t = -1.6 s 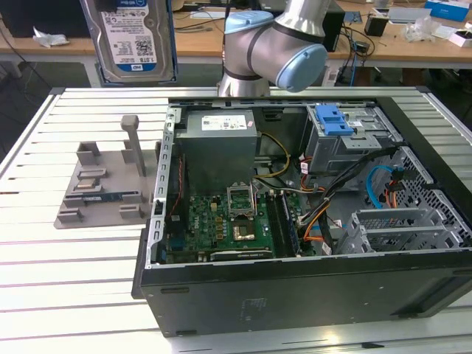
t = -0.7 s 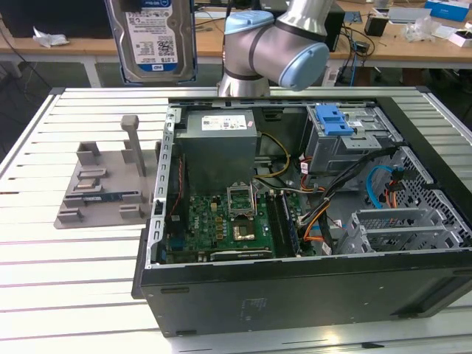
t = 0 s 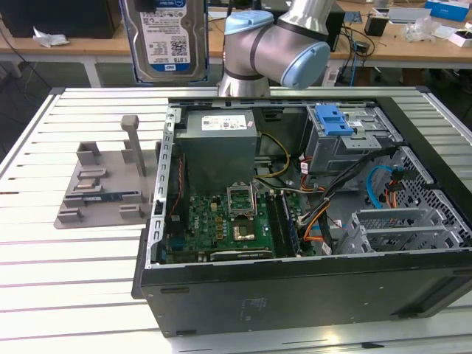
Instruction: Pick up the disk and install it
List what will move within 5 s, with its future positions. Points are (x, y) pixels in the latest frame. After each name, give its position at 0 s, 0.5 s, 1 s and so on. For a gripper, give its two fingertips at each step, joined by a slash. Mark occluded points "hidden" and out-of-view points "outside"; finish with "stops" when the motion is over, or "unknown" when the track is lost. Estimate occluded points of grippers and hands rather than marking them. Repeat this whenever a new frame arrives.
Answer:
hard disk in blue caddy: (164, 26) (177, 26) (191, 26) (204, 26) (217, 26) (228, 27) (237, 27) (243, 30) (249, 34) (255, 38) (257, 40)
black two-finger gripper: (145, 10)/(151, 4) (159, 11)/(164, 5) (173, 11)/(177, 5) (187, 11)/(190, 5) (201, 12)/(203, 6) (213, 12)/(214, 6) (223, 12)/(223, 6) (229, 16)/(230, 9) (236, 20)/(236, 13) (243, 24)/(242, 16) (244, 25)/(243, 18)

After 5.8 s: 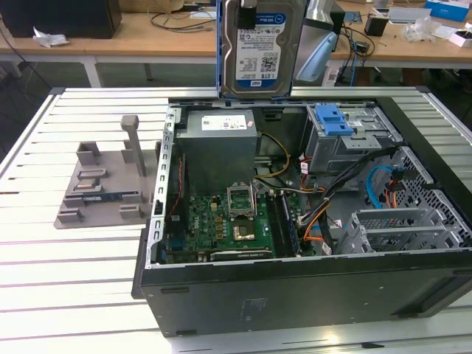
hard disk in blue caddy: (259, 44) (260, 44) (262, 45) (263, 46) (265, 47) (266, 48) (268, 49) (269, 50) (270, 51) (272, 52) (274, 56)
black two-finger gripper: (246, 28)/(246, 21) (248, 29)/(247, 22) (249, 30)/(248, 23) (251, 31)/(250, 24) (253, 33)/(251, 25) (254, 33)/(252, 26) (256, 34)/(254, 27) (257, 35)/(256, 28) (258, 36)/(257, 28) (260, 37)/(259, 29) (262, 41)/(260, 33)

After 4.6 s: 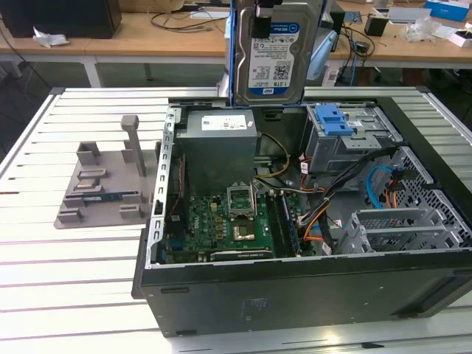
hard disk in blue caddy: (272, 52) (275, 57) (276, 60) (276, 61) (277, 63) (278, 67) (280, 71) (281, 75) (282, 80) (284, 84) (286, 90)
black two-finger gripper: (260, 38)/(259, 29) (262, 42)/(260, 34) (263, 44)/(261, 36) (263, 46)/(261, 38) (264, 48)/(262, 39) (265, 52)/(263, 43) (266, 56)/(264, 47) (268, 61)/(265, 51) (269, 65)/(266, 55) (271, 69)/(268, 58) (272, 74)/(269, 63)

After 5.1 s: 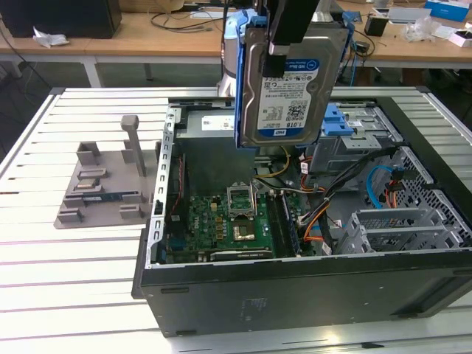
hard disk in blue caddy: (286, 91) (289, 99) (292, 105) (294, 113) (296, 119) (298, 124) (300, 129) (303, 137) (306, 139) (309, 138) (318, 137)
black two-finger gripper: (273, 76)/(270, 64) (275, 83)/(272, 71) (277, 90)/(274, 77) (280, 97)/(276, 83) (281, 103)/(278, 89) (283, 109)/(279, 94) (285, 114)/(281, 99) (288, 122)/(283, 105) (290, 125)/(286, 108) (294, 124)/(289, 107) (303, 124)/(297, 107)

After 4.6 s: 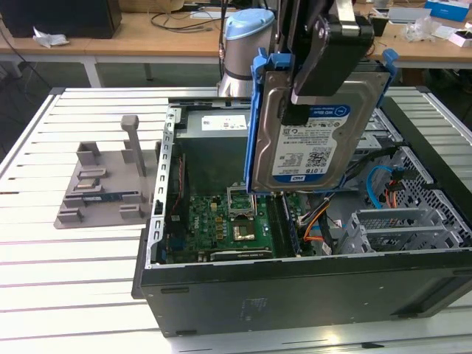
hard disk in blue caddy: (310, 137) (320, 137) (330, 138) (341, 138) (347, 138) (352, 139) (358, 139) (363, 140) (368, 141) (372, 142) (377, 143)
black two-finger gripper: (294, 124)/(289, 107) (305, 124)/(299, 107) (316, 124)/(309, 107) (327, 125)/(319, 108) (334, 125)/(325, 108) (340, 126)/(331, 109) (346, 127)/(337, 110) (352, 128)/(342, 110) (357, 129)/(347, 111) (362, 129)/(351, 112) (367, 130)/(355, 112)

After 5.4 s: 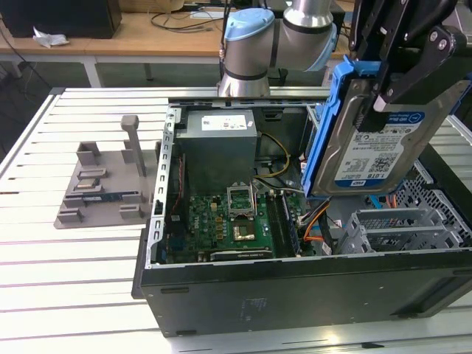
hard disk in blue caddy: (380, 143) (383, 144) (389, 145) (392, 145) (396, 146) (404, 147) (417, 149) (425, 152) (431, 157) (435, 162) (439, 167)
black two-finger gripper: (370, 131)/(358, 113) (374, 131)/(362, 114) (380, 133)/(367, 115) (383, 133)/(370, 115) (388, 134)/(374, 116) (396, 136)/(382, 117) (410, 137)/(395, 118) (419, 141)/(403, 122) (426, 146)/(409, 126) (430, 151)/(413, 131) (434, 156)/(417, 136)

